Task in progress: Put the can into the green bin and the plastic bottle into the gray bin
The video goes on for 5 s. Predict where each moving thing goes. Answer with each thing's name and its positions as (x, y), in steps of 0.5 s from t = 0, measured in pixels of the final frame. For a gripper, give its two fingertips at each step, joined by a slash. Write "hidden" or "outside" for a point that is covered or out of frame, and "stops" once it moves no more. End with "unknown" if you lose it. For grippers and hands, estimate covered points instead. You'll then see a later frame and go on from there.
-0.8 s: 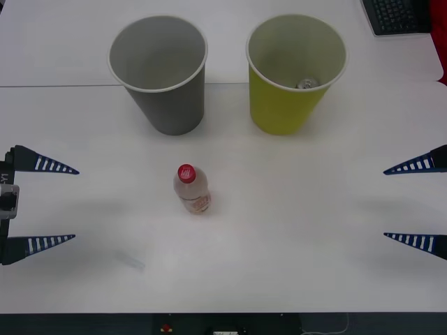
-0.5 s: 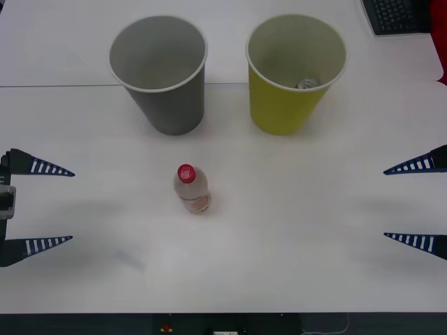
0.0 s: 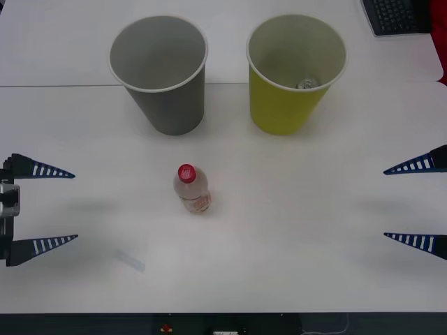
plastic bottle with red cap: (192, 189) (192, 189) (192, 189) (192, 189) (192, 189) (192, 189) (192, 188) (187, 185) (175, 182) (162, 179) (142, 149)
left gripper: (75, 177)/(78, 236) (86, 181)/(94, 235) (104, 177)/(116, 226) (131, 172)/(145, 219) (156, 168)/(173, 213) (177, 166)/(195, 210) (190, 166)/(208, 204) (191, 172)/(204, 196) (180, 171)/(192, 192) (169, 169)/(180, 188) (151, 139)/(163, 158)

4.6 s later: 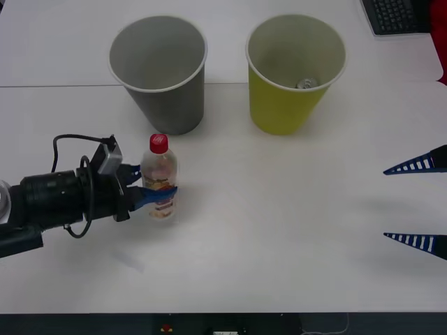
plastic bottle with red cap: (160, 179) (138, 141) (116, 104) (97, 65) (123, 21) (155, 25) (171, 78) (179, 79) (182, 77) (182, 75) (185, 80)
left gripper: (166, 169)/(177, 188) (148, 132)/(159, 151) (129, 95)/(140, 114) (113, 57)/(124, 76) (135, 11)/(147, 31) (161, 0)/(174, 21) (155, 2)/(179, 31) (133, 14)/(156, 52) (110, 47)/(129, 95) (93, 108)/(103, 164) (93, 149)/(97, 207)

